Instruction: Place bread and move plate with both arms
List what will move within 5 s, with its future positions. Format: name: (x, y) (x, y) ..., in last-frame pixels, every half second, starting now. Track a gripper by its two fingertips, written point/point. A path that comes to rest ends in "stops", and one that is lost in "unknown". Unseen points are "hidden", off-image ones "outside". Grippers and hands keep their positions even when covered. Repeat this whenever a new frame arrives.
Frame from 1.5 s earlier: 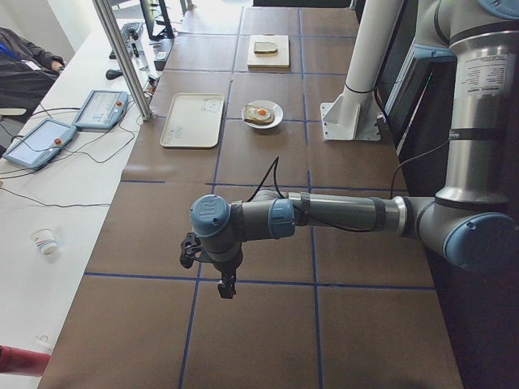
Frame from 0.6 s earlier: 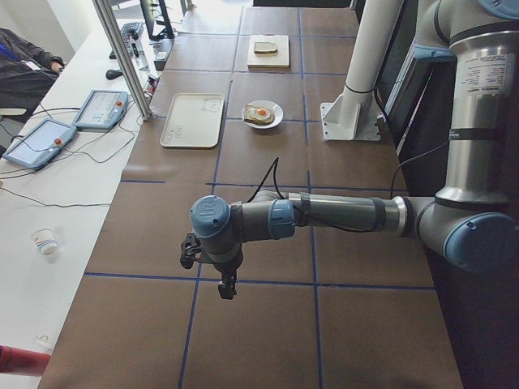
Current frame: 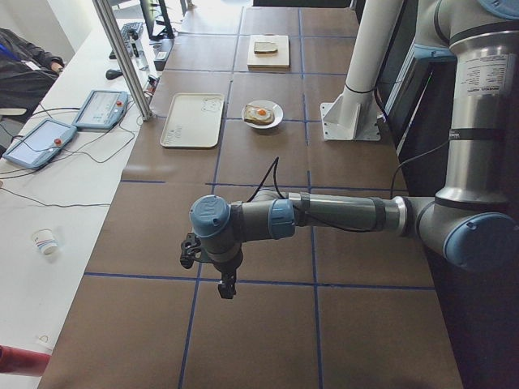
robot's right gripper: (263, 7)/(264, 1) (255, 4)/outside (253, 11)/(254, 6) (257, 27)/(260, 23) (263, 43)/(265, 37) (265, 49)/(266, 44) (266, 51)/(267, 47) stops

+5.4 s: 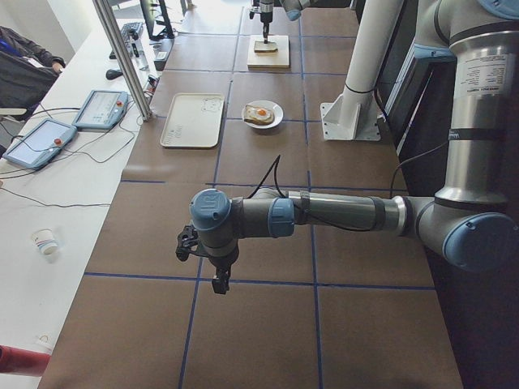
plain bread slice: (266, 47) (261, 43) (254, 48) (244, 58) (248, 77) (258, 99) (261, 107) stops
robot's left gripper: (226, 288)/(234, 259) (226, 288)/(234, 259) (226, 289)/(234, 259) (227, 289)/(234, 260) (227, 290)/(234, 260) (227, 290)/(234, 260) (227, 290)/(234, 260) (225, 288)/(232, 258) (219, 279)/(228, 250) (215, 223)/(221, 197) (223, 179)/(223, 155)
robot's right gripper: (267, 48)/(267, 48) (263, 44)/(263, 43) (258, 36)/(258, 36) (244, 46)/(244, 46) (251, 78)/(252, 78) (262, 97)/(262, 96) (266, 103)/(266, 103) (266, 104)/(266, 103) (256, 96)/(258, 94) (241, 70)/(243, 64) (240, 45)/(239, 36)

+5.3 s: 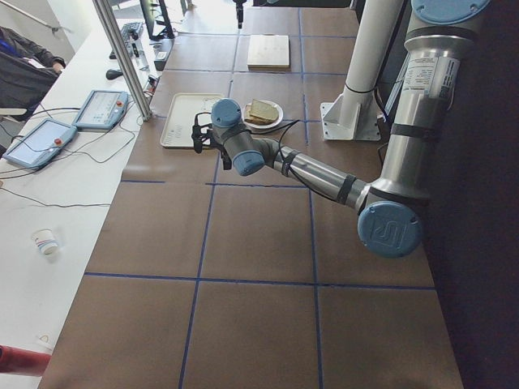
plain bread slice: (264, 110) (264, 110) (264, 110) (264, 110) (264, 110) (264, 110) (263, 109) (259, 106) (249, 100) (239, 95) (212, 99)
round white plate: (262, 114) (262, 114) (262, 114) (262, 114) (262, 114) (262, 114) (262, 114) (258, 111) (249, 105) (240, 99) (214, 105)
bread slice with fried egg: (259, 114) (259, 114) (259, 114) (259, 114) (259, 114) (259, 114) (258, 114) (255, 111) (246, 106) (236, 100) (210, 106)
robot's left gripper: (226, 166)/(224, 144) (238, 150)/(232, 129) (262, 134)/(256, 116) (264, 133)/(260, 120) (264, 133)/(261, 124) (266, 132)/(263, 125) (266, 131)/(264, 125) (266, 127)/(265, 125) (264, 114)/(264, 113) (252, 108)/(252, 107) (222, 111)/(221, 110)
robot's right gripper: (241, 33)/(239, 24) (246, 15)/(244, 7) (253, 12)/(251, 6) (252, 12)/(251, 6) (253, 13)/(251, 7) (253, 13)/(252, 7) (253, 13)/(252, 7) (254, 13)/(252, 7) stops

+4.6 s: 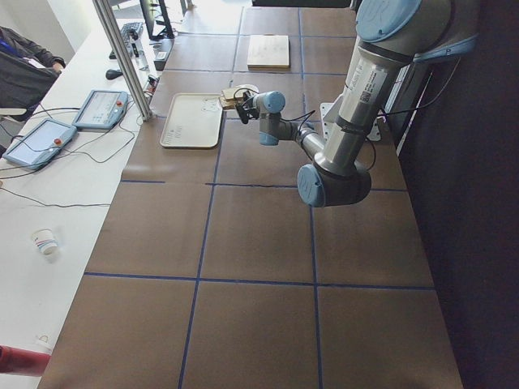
plain bread slice: (238, 94) (208, 100) (188, 106) (189, 109) stops
round white plate: (239, 98) (210, 106) (191, 112) (191, 115) stops
bread slice with fried egg: (235, 100) (206, 107) (187, 114) (187, 117) stops
robot's left gripper: (248, 108)/(248, 107) (218, 112)/(217, 111) (202, 120)/(201, 119) (206, 124)/(203, 121) (217, 130)/(207, 114) (222, 133)/(213, 115) (217, 162)/(216, 144) (205, 210)/(212, 190) (207, 271)/(216, 245) (223, 296)/(231, 267) (229, 296)/(237, 266)
robot's right gripper: (255, 11)/(254, 5) (257, 11)/(256, 5) (258, 12)/(257, 6) (258, 12)/(257, 6) (258, 13)/(256, 7) (257, 14)/(257, 8) (258, 12)/(257, 6) (263, 9)/(264, 3) (268, 8)/(268, 3) stops

